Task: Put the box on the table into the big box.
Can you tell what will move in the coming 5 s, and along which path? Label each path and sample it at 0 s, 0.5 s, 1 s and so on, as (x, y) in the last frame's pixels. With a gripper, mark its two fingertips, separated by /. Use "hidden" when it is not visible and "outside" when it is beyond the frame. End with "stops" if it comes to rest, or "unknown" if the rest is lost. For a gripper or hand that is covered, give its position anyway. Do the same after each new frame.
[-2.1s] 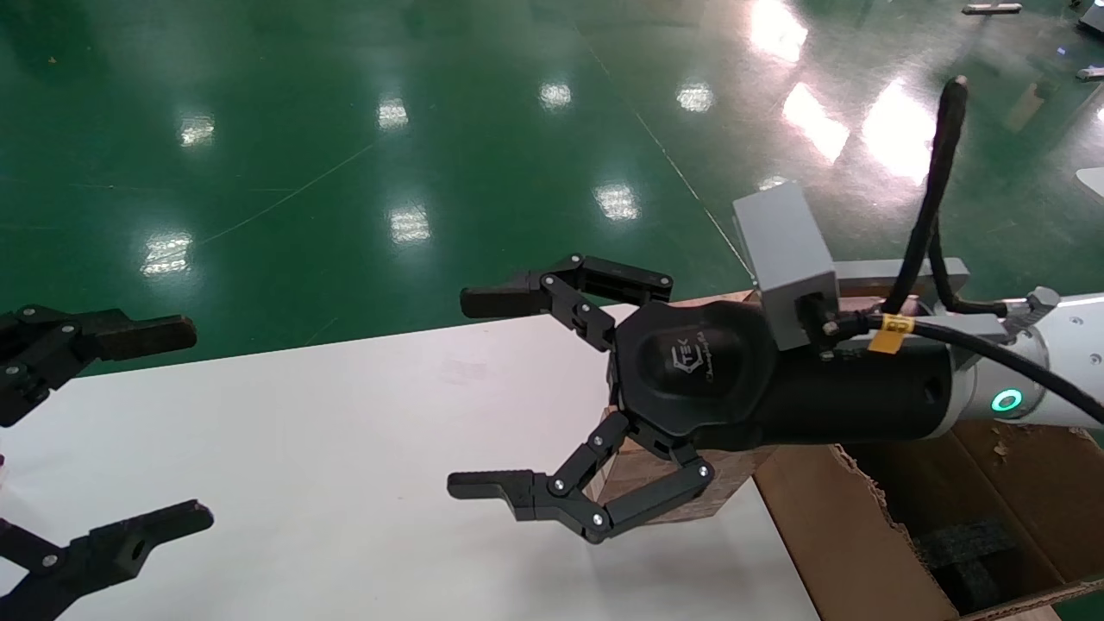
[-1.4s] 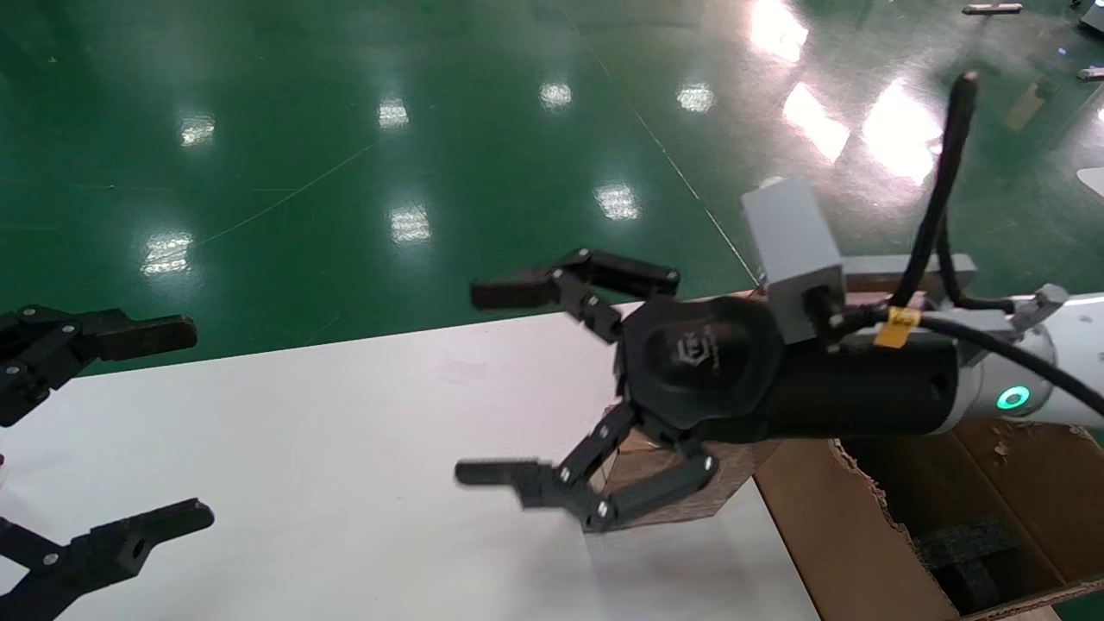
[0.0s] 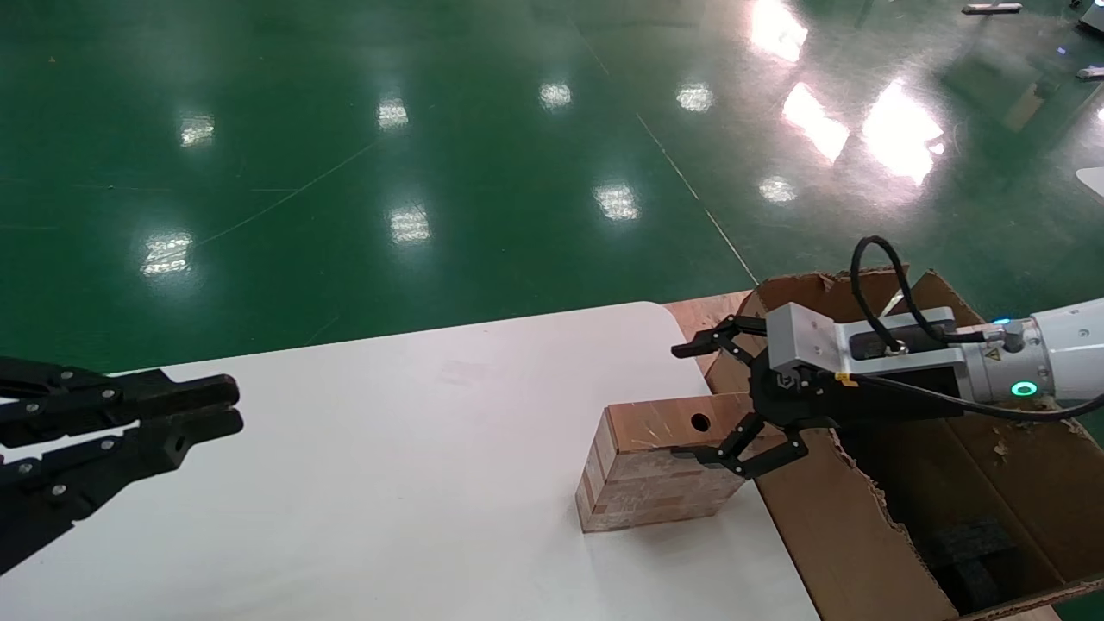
small brown cardboard box with a round hole: (673, 461) (673, 461) (673, 461) (673, 461) (673, 461) (673, 460) (674, 459) (742, 345) (855, 155) (981, 192) (996, 319)
left gripper: (235, 390)/(240, 419) (235, 394)/(239, 413) (235, 397)/(238, 409) (235, 397)/(238, 409) (235, 391)/(239, 417) (222, 370)/(231, 451) (206, 345)/(220, 490) (197, 334)/(214, 508) stops
right gripper: (673, 352)/(671, 452) (671, 371)/(673, 475) (671, 382)/(676, 486) (675, 380)/(679, 482) (675, 379)/(678, 480) (674, 389)/(673, 471) (673, 401)/(667, 460) (757, 286)/(741, 328) (896, 87)/(868, 116) (1050, 125)/(1012, 144) (1060, 252)/(1023, 266)

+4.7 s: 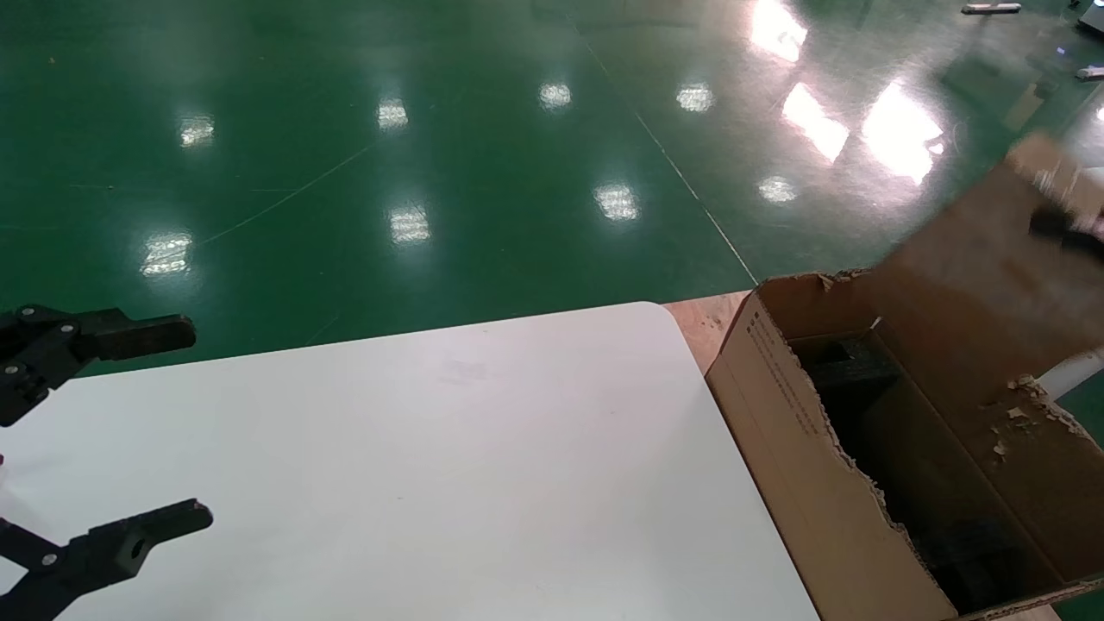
small brown cardboard box with a round hole: (1000, 276) (992, 348) (985, 390) (982, 381) (985, 398) (986, 407) (983, 411) (976, 412) (969, 427) (964, 436) (960, 441)
right gripper: (1070, 205)/(1032, 221) (1054, 283)/(1017, 296) (1042, 330)/(1006, 342) (1038, 325)/(1002, 337) (1037, 343)/(1000, 355) (1037, 352)/(1000, 364) (1032, 356)/(995, 368) (1023, 357)/(987, 369) (1019, 376)/(983, 386) (1015, 386)/(979, 397) (1010, 392)/(973, 404)

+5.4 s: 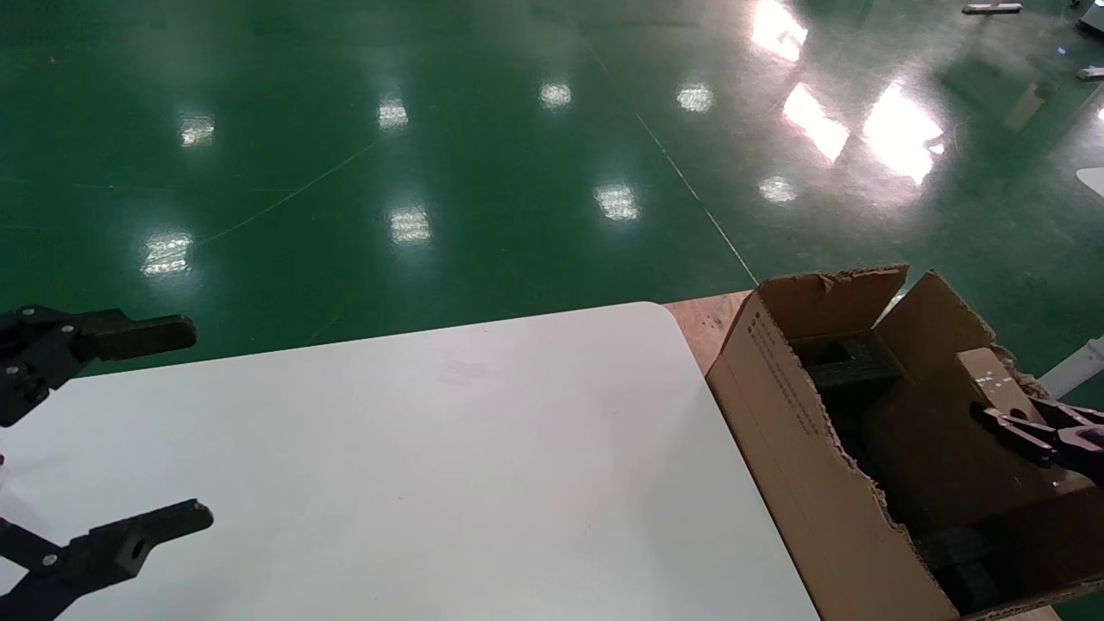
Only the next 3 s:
small brown cardboard box with a round hole: (957, 445) (938, 460) (919, 476) (904, 488) stops
right gripper: (1006, 397)/(969, 409) (948, 306)/(901, 337) (891, 216)/(833, 266) (829, 143)/(763, 209) (748, 145)/(691, 213) (610, 170)/(567, 262) (497, 220)/(471, 361)

